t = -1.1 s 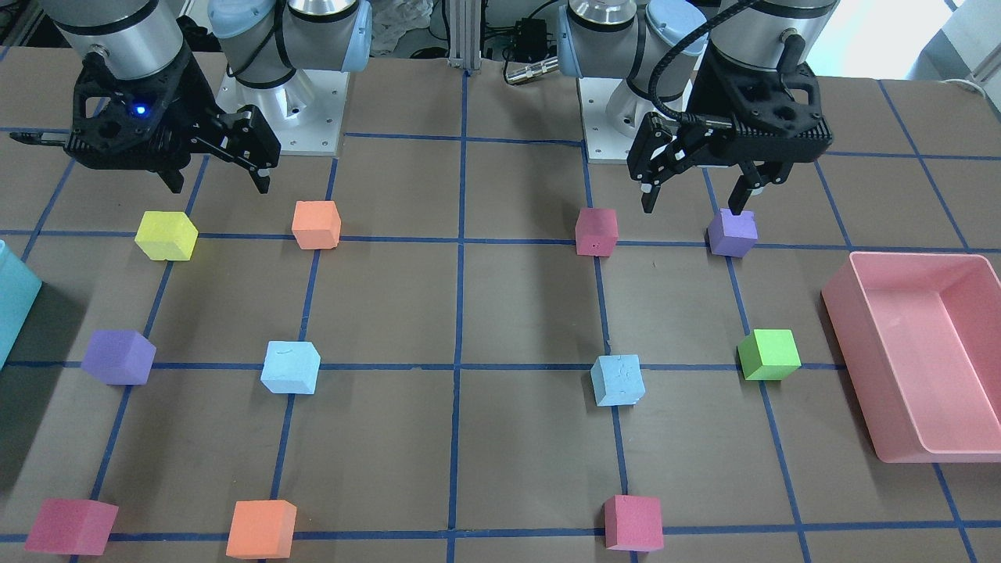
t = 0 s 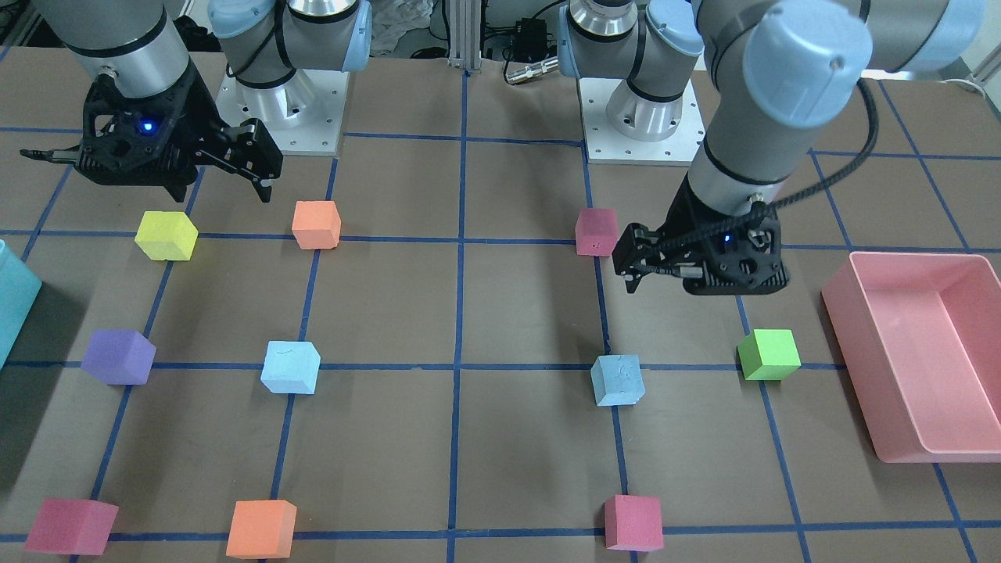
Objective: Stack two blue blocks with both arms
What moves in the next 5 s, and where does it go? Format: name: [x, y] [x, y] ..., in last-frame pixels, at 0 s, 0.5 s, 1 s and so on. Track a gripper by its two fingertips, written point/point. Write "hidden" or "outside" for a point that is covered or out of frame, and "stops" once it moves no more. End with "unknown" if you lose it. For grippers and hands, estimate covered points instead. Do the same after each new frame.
light blue block: [291, 368] [291, 368] [291, 368] [291, 368] [291, 368] [291, 368] [323, 351] [380, 323] [436, 294] [453, 285] [455, 282]
light blue block: [618, 380] [618, 380] [618, 380] [618, 381] [618, 383] [618, 385] [622, 387] [630, 388] [638, 389] [638, 383] [636, 373]
robot's left gripper: [703, 286]/[632, 287] [679, 346]/[615, 349] [657, 367]/[599, 373] [646, 368]/[591, 373] [640, 369]/[588, 375] [630, 374]/[597, 377] [638, 382]/[606, 383] [656, 384]/[624, 385] [658, 381]/[626, 381] [651, 376]/[620, 375] [644, 370]/[612, 369]
robot's right gripper: [266, 201]/[189, 200] [277, 296]/[206, 295] [296, 349]/[232, 348] [307, 365]/[246, 363] [312, 374]/[252, 373] [309, 375]/[265, 374] [326, 369]/[290, 367] [428, 316]/[393, 317] [463, 284]/[431, 285] [470, 281]/[438, 283] [471, 279]/[440, 281]

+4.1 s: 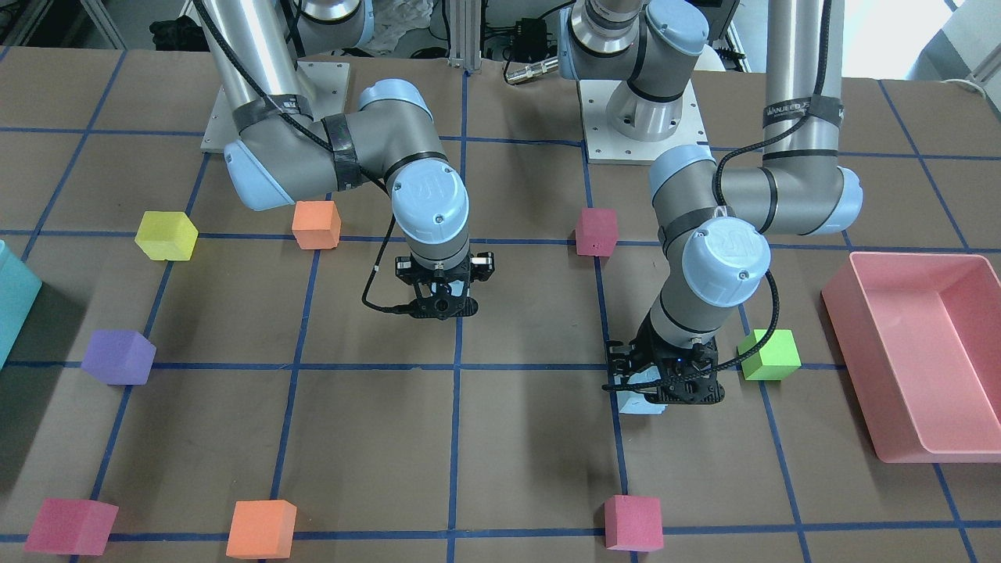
light blue block: [640, 389] [638, 380] [635, 371] [626, 358] [576, 327] [526, 295] [496, 281] [470, 271] [459, 265] stops
robot's left gripper: [655, 380]/[624, 380] [650, 375]/[619, 375] [644, 367]/[611, 366] [645, 352]/[613, 351] [615, 322]/[582, 320] [542, 288]/[510, 287] [492, 265]/[461, 265] [475, 260]/[444, 259] stops
robot's right gripper: [465, 282]/[433, 283] [471, 280]/[440, 282] [472, 280]/[440, 282] [483, 285]/[431, 286] [461, 296]/[405, 295] [350, 310]/[283, 306] [293, 291]/[217, 287] [282, 262]/[203, 257] [283, 230]/[204, 225] [294, 227]/[216, 224] [278, 228]/[201, 223]

